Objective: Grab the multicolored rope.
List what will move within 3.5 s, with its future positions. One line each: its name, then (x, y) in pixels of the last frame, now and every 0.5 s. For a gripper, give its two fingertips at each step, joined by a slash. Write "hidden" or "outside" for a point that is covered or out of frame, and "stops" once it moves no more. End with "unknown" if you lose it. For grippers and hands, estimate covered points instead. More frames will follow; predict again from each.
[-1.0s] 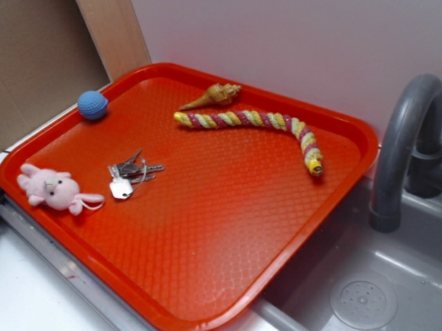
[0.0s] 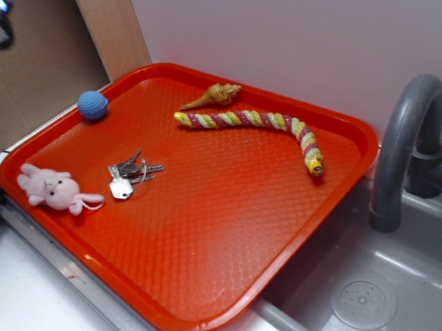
multicolored twisted rope: (261, 121) (261, 121) (261, 121) (259, 123) (256, 124) (248, 116) (217, 70) (152, 10)
robot's right gripper: outside (111, 38)/(115, 70) (194, 67)/(200, 98) (220, 110)/(221, 142) (230, 116)/(233, 142) (215, 118)/(218, 131) (181, 56)/(188, 67) outside

